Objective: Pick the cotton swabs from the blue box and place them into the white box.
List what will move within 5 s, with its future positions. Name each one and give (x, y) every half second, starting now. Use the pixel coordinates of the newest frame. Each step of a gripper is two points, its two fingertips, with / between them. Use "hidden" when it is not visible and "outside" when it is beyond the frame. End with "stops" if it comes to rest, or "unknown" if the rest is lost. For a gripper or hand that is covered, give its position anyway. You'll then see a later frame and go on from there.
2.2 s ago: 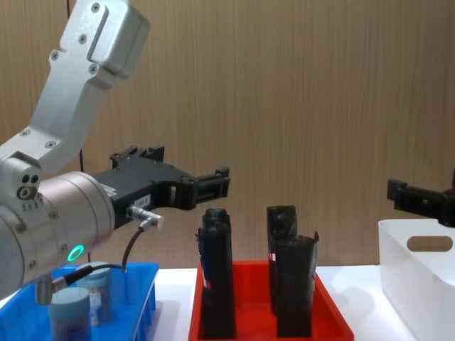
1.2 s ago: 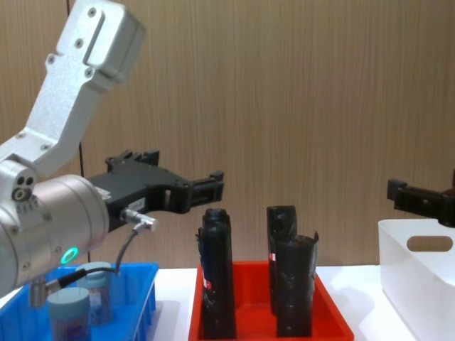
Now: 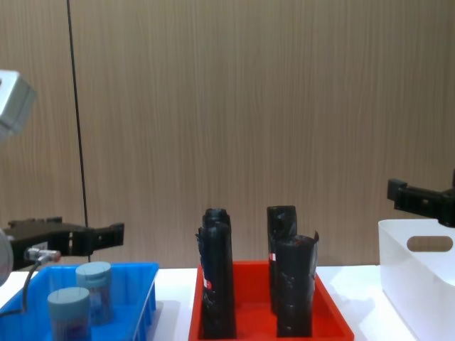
cotton swab jar with blue lid: (70, 323) (70, 323) (70, 323) (70, 323) (73, 322) (76, 318) (90, 288) (108, 252) (132, 224) (166, 210) (204, 201)
left gripper: (60, 224)/(120, 233) (50, 255)/(108, 259) (45, 277)/(100, 280) (51, 288)/(99, 291) (69, 292)/(98, 296) (77, 290)/(100, 293) (88, 260)/(112, 264) (100, 223)/(128, 229) (121, 193)/(147, 202) (154, 178)/(177, 186) (189, 166)/(211, 173)

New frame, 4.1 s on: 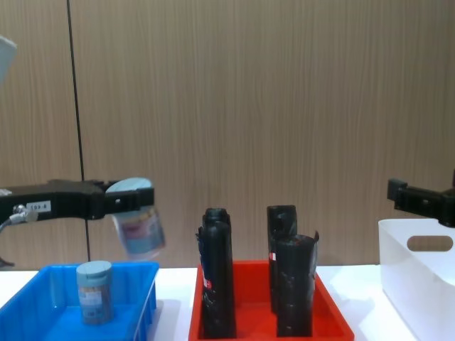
cotton swab jar with blue lid: (136, 218) (174, 208) (211, 199) (249, 189) (253, 188) stops
left gripper: (125, 188)/(151, 197) (161, 176)/(184, 184) (196, 164)/(218, 171) (232, 152)/(251, 158) (235, 151)/(255, 157) stops
right gripper: (392, 189)/(454, 178) (392, 189)/(454, 178) (392, 189)/(454, 178) (392, 189)/(454, 178) (377, 194)/(438, 181) (350, 199)/(404, 184) (305, 209)/(350, 186) (270, 216)/(312, 188) (253, 222)/(294, 192) (242, 225)/(282, 194) (235, 224)/(263, 202)

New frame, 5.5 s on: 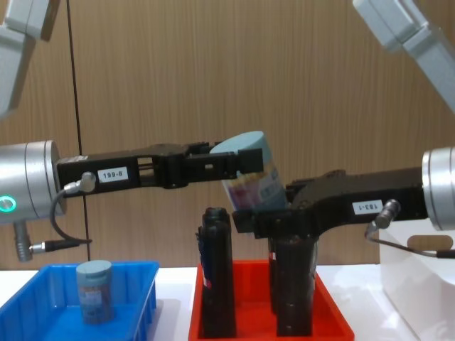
cotton swab jar with blue lid: (252, 185) (298, 179) (345, 173) (413, 177) (454, 195) (454, 280) (454, 297) stops
left gripper: (232, 150)/(259, 160) (232, 150)/(259, 160) (232, 150)/(259, 160) (232, 150)/(259, 160) (232, 150)/(259, 160) (232, 150)/(259, 160) (232, 150)/(259, 160) (232, 157)/(264, 170) (228, 169)/(268, 184) (218, 174)/(265, 192) (206, 175)/(259, 195)
right gripper: (237, 221)/(264, 200) (282, 213)/(310, 196) (327, 204)/(355, 191) (394, 205)/(423, 194) (441, 220)/(454, 210) (443, 234)/(454, 226) (440, 234)/(454, 225) (431, 232)/(454, 223) (414, 226)/(454, 216) (400, 209)/(454, 198) (392, 191)/(454, 180)

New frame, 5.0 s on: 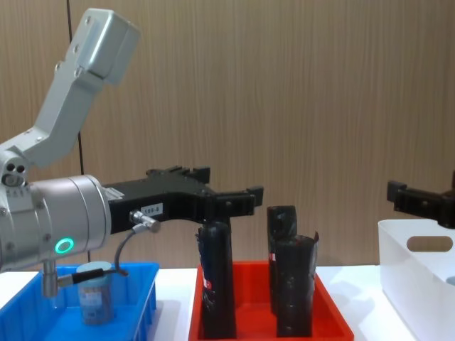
left gripper: (206, 175)/(259, 195) (188, 170)/(246, 192) (169, 158)/(231, 183) (165, 156)/(228, 180) (161, 153)/(225, 178) stops
right gripper: (392, 191)/(454, 180) (392, 189)/(454, 178) (392, 189)/(454, 178) (390, 193)/(453, 183) (389, 198)/(451, 187) (366, 215)/(423, 205) (341, 231)/(395, 220) (314, 243)/(367, 229) (287, 255)/(338, 239) (269, 262)/(317, 246) (267, 264)/(304, 247)

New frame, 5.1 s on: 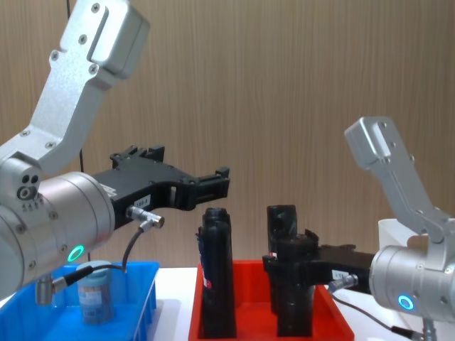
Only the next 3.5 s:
black trash bag roll: (295, 296) (297, 286) (324, 231) (371, 181) (423, 160) (439, 190) (447, 232) (454, 274)
right gripper: (267, 264)/(301, 247) (271, 250)/(305, 234) (299, 194)/(335, 179) (348, 144)/(385, 131) (400, 126)/(438, 114) (413, 131)/(450, 120) (418, 140)/(453, 130) (422, 148)/(454, 139)

